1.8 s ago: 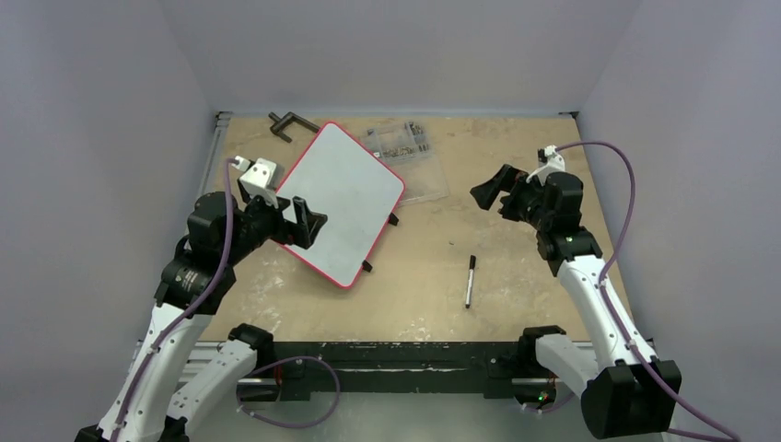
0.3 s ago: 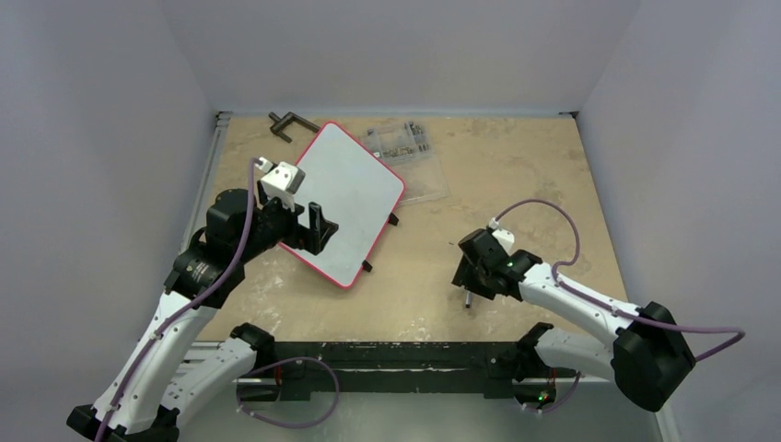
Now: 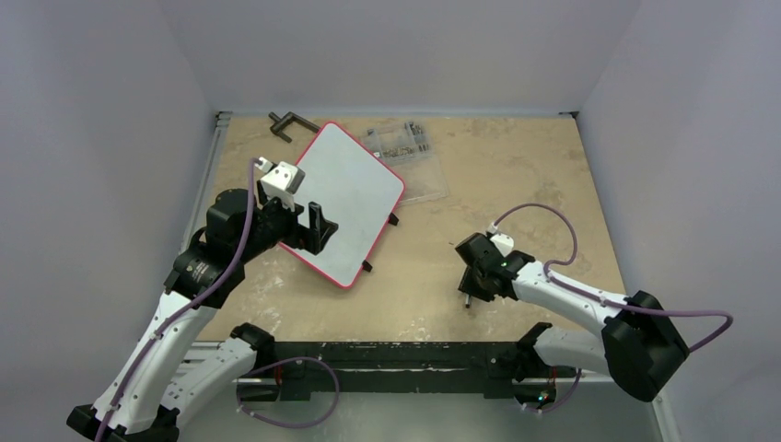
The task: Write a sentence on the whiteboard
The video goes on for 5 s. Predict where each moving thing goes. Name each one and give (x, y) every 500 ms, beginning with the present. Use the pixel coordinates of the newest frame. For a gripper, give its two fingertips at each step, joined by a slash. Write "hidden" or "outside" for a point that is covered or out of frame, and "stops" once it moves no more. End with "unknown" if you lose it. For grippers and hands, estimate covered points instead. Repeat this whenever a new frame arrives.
white marker: (470, 283) (464, 277) (416, 259) (391, 261) (382, 269) (381, 271) (381, 269) (383, 250) (384, 227) (384, 209) (384, 209)
black marker cap: hidden hidden (397, 232) (377, 237) (366, 251) (365, 255) (365, 253) (366, 239) (364, 219) (362, 203) (362, 203)
robot's left gripper: (304, 208)/(336, 224) (308, 210)/(339, 227) (345, 226)/(360, 249) (363, 241)/(368, 256) (366, 247)/(368, 256) (367, 249)/(369, 255) (368, 251)/(369, 253) (367, 235)/(368, 237) (361, 206)/(362, 208) (363, 199)/(363, 201) (363, 199)/(363, 201)
robot's right gripper: (464, 288)/(472, 291) (463, 285)/(465, 285) (412, 260)/(413, 259) (395, 267)/(395, 266) (386, 277)/(387, 276) (387, 278)/(387, 276) (387, 279)/(389, 270) (382, 249)/(400, 226) (389, 230)/(396, 211) (384, 219)/(385, 207) (378, 215)/(379, 208)

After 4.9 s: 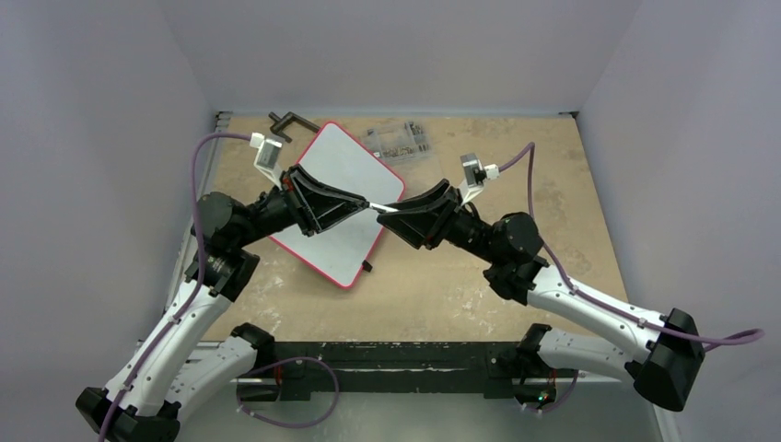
white marker: (384, 209) (384, 211) (383, 212) (382, 213) (382, 214) (382, 214) (383, 216) (386, 217) (404, 219) (433, 203) (457, 193)
robot's left gripper: (363, 199)/(363, 201) (362, 201)/(363, 203) (361, 203)/(362, 205) (359, 204)/(360, 206) (359, 206)/(360, 208) (359, 206)/(360, 208) (359, 206)/(359, 209) (362, 212)/(362, 214) (351, 194)/(352, 195) (378, 204)/(380, 204) (423, 242)/(426, 243)
robot's right gripper: (378, 216)/(379, 208) (378, 215)/(379, 208) (377, 216)/(378, 210) (376, 218)/(376, 211) (376, 217)/(376, 211) (376, 216)/(376, 212) (376, 216)/(376, 214) (383, 221)/(384, 219) (408, 222)/(408, 219) (439, 199)/(440, 197) (456, 196)/(458, 195)

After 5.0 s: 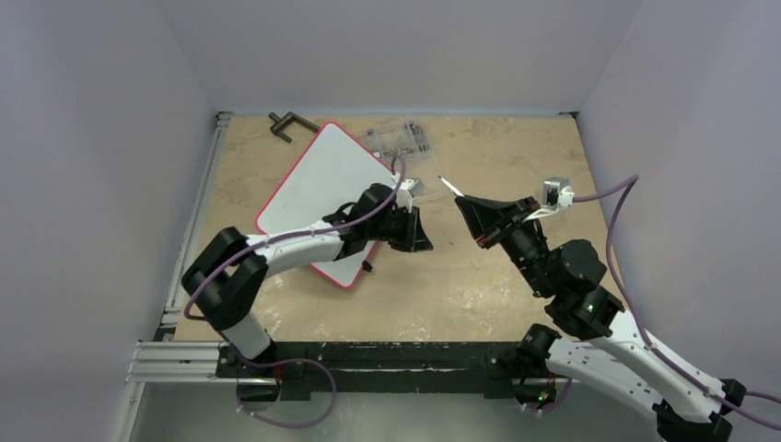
red-framed whiteboard: (333, 204) (333, 204) (333, 204) (333, 204) (333, 204) (333, 204) (331, 204) (333, 204) (333, 204) (344, 208) (364, 220)
white marker: (459, 193) (468, 194) (474, 195) (479, 191) (479, 186) (461, 190) (455, 196) stops
robot's left gripper: (428, 245)/(431, 245) (452, 258)/(454, 259) (452, 270)/(460, 274) (443, 264)/(461, 275) (380, 178)/(403, 188) (301, 135)/(324, 134) (308, 151)/(326, 147) (303, 145)/(323, 141) (298, 145)/(317, 140) (331, 151)/(348, 150) (359, 168)/(376, 171)
robot's right gripper: (458, 195)/(460, 195) (468, 195)/(471, 195) (475, 195)/(477, 195) (476, 195)/(478, 195) (484, 187)/(486, 187) (460, 192)/(462, 191) (453, 197)/(456, 197) stops

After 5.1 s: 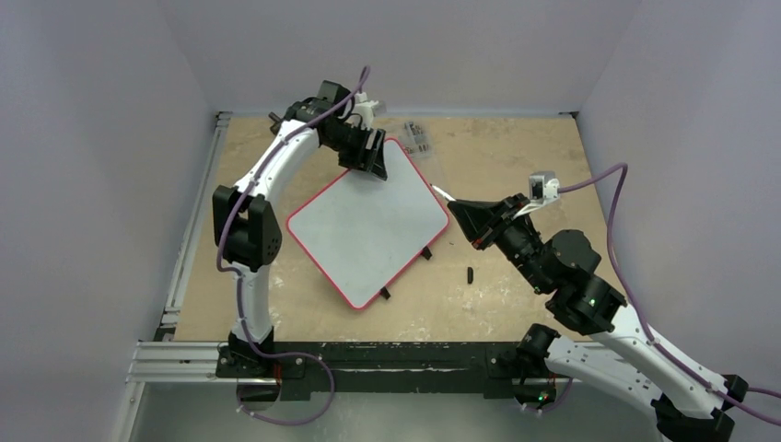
red-framed whiteboard: (370, 223) (374, 228) (377, 231) (377, 231) (378, 231) (378, 232) (380, 232) (383, 231) stops
white marker: (453, 199) (452, 201) (442, 205) (423, 208) (413, 210) (402, 212) (392, 218) (382, 231) (372, 244) (362, 246) (362, 246)
robot's left gripper: (370, 173)/(387, 177) (370, 169)/(395, 177) (311, 172)/(336, 173) (329, 194)/(339, 192) (337, 197)/(343, 196) (341, 204)/(346, 203) (349, 207)/(351, 206) (353, 206)/(354, 207) (358, 210)/(360, 211) stops
robot's right gripper: (451, 200)/(453, 199) (450, 203)/(453, 202) (443, 204)/(445, 203) (417, 207)/(420, 206) (408, 211)/(411, 209) (398, 213)/(399, 211) (391, 220)/(393, 217) (379, 235)/(380, 233) (370, 245)/(371, 242) (358, 248)/(359, 245) (354, 242)/(355, 239)

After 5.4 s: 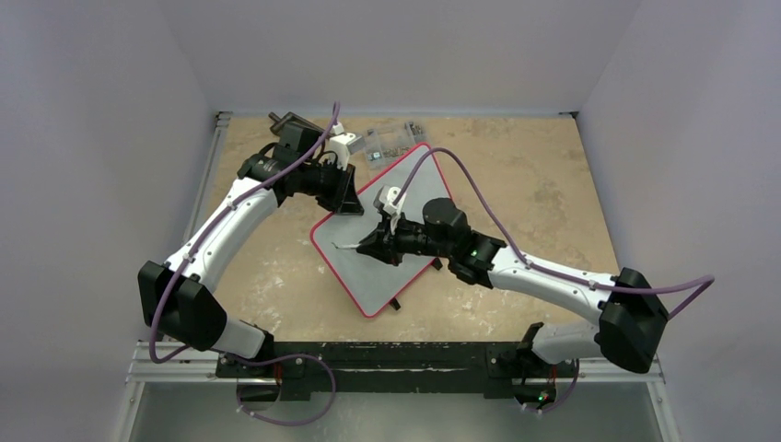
white marker: (362, 247) (365, 249) (362, 237) (364, 237) (368, 240) (367, 235) (370, 228) (380, 229) (382, 232) (384, 235) (378, 233)
robot's right gripper: (358, 246)/(359, 243) (361, 249)/(362, 246) (359, 236)/(360, 234) (360, 236)/(361, 234) (366, 245)/(367, 242) (361, 228)/(363, 225) (364, 228)/(365, 226) (382, 233)/(384, 231) (388, 233)/(389, 230) (380, 236)/(382, 234) (376, 233)/(377, 231)

